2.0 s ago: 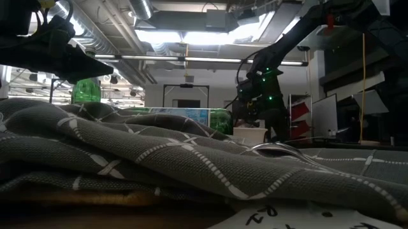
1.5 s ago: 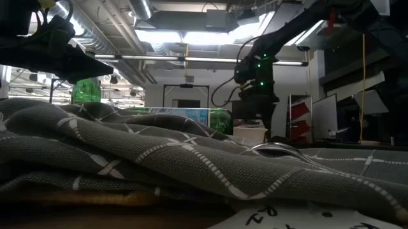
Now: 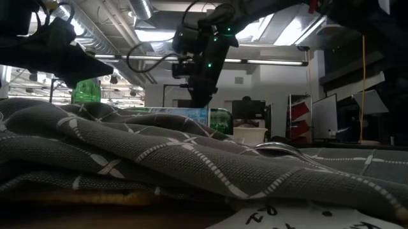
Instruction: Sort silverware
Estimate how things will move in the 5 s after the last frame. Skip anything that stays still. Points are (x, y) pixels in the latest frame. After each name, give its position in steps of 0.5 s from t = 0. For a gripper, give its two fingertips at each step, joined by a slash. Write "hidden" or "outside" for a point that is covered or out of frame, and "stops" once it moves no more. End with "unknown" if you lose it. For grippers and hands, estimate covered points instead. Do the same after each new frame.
metal spoon: (290, 154) (290, 154) (290, 154) (290, 154) (290, 154) (290, 154) (290, 154) (290, 154) (291, 156) (297, 157) (317, 151)
robot's left gripper: (112, 72)/(112, 71) (112, 63)/(112, 62) (111, 27)/(111, 25) (115, 21)/(115, 19) outside outside outside (277, 56)/(270, 52) (265, 127)/(254, 136) (270, 151)/(260, 164) (284, 136)/(280, 147)
robot's right gripper: (192, 120)/(193, 119) (194, 125)/(195, 125) (193, 125)/(194, 124) (217, 99)/(218, 99) (227, 71)/(229, 74) (240, 24)/(241, 30) outside (314, 17)/(314, 25) (313, 27)/(314, 43) (310, 31)/(312, 47) (308, 31)/(310, 46)

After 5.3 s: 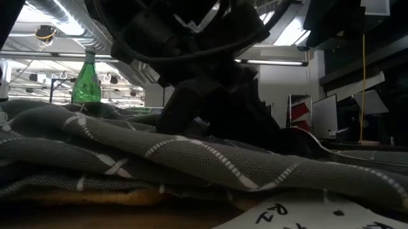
metal spoon: (328, 148) (328, 106) (301, 30) (307, 34) (307, 35) (306, 37) (305, 38) (304, 43) (272, 35) hidden hidden
robot's left gripper: (282, 143)/(281, 148) (287, 120)/(287, 120) (244, 59)/(243, 59) (237, 68)/(237, 68) (236, 69)/(236, 69) (230, 73)/(230, 73) (237, 66)/(237, 66) (236, 68)/(237, 65) (183, 48)/(184, 39) (171, 23)/(178, 12) outside
robot's right gripper: (308, 31)/(310, 46) (309, 30)/(311, 46) (295, 7)/(298, 24) (253, 38)/(258, 51) (248, 57)/(252, 68) (246, 37)/(249, 52) (244, 60)/(247, 71) (244, 66)/(245, 68) (219, 55)/(219, 56) outside outside

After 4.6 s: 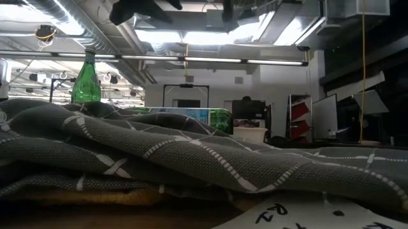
metal spoon: hidden hidden hidden hidden hidden hidden hidden hidden (192, 10) (194, 31) (197, 65)
robot's left gripper: (172, 22)/(180, 11) outside outside outside outside outside outside outside (200, 6)/(200, 6) (184, 54)/(184, 54) (180, 101)/(180, 101)
robot's right gripper: outside outside outside outside outside outside outside outside outside outside/(239, 7) (266, 37)/(269, 45)

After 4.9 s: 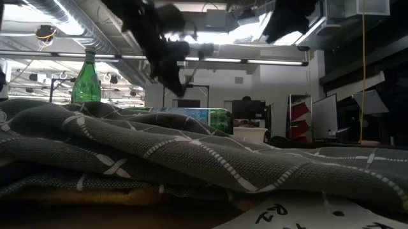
wooden spoon: hidden hidden hidden hidden hidden hidden hidden hidden (297, 103) (250, 56) hidden
robot's left gripper: (181, 94)/(181, 94) (169, 138)/(169, 138) (167, 141)/(167, 141) (172, 126)/(173, 127) (185, 104)/(186, 104) (191, 85)/(191, 85) (191, 82)/(191, 82) (189, 63)/(190, 62) (159, 6)/(159, 4) outside outside
robot's right gripper: (263, 35)/(266, 42) (266, 49)/(269, 56) (271, 70)/(273, 79) (311, 78)/(304, 87) (342, 107)/(323, 110) (373, 162)/(347, 158) (370, 169)/(359, 167) (364, 163)/(362, 163) (318, 112)/(317, 112) (221, 33)/(221, 33) outside

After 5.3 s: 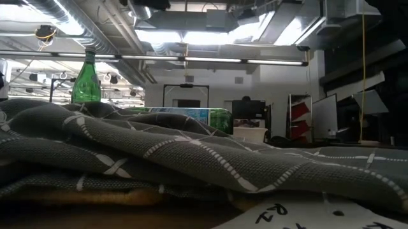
wooden spoon: hidden hidden hidden hidden hidden (186, 4) (188, 6) (188, 8) (193, 31) (208, 91) (217, 116)
robot's left gripper: (165, 8)/(169, 6) (177, 23)/(185, 22) (181, 23)/(188, 22) (184, 23)/(184, 23) (184, 23)/(184, 23) (185, 23)/(185, 23) (182, 28)/(182, 28) (180, 32)/(181, 32) (175, 61)/(175, 61) (179, 111)/(179, 111) (173, 131)/(173, 131)
robot's right gripper: outside outside outside outside outside outside outside/(198, 6) (231, 5)/(235, 8) (273, 2)/(276, 6) (310, 36)/(316, 39) (324, 82)/(327, 92)

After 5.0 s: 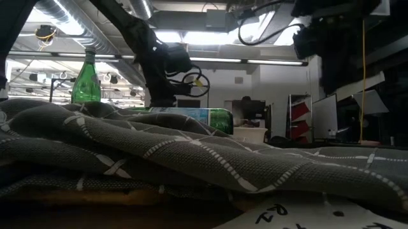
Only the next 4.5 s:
robot's left gripper: (173, 131)/(173, 131) (172, 130)/(172, 131) (181, 109)/(182, 109) (189, 103)/(190, 103) (191, 101)/(192, 101) (190, 101)/(191, 101) (192, 100)/(193, 100) (213, 53)/(214, 49) outside outside
robot's right gripper: (324, 82)/(327, 92) (348, 92)/(350, 102) (394, 94)/(398, 106) outside outside outside (387, 142)/(387, 142) (293, 19)/(294, 20) outside outside

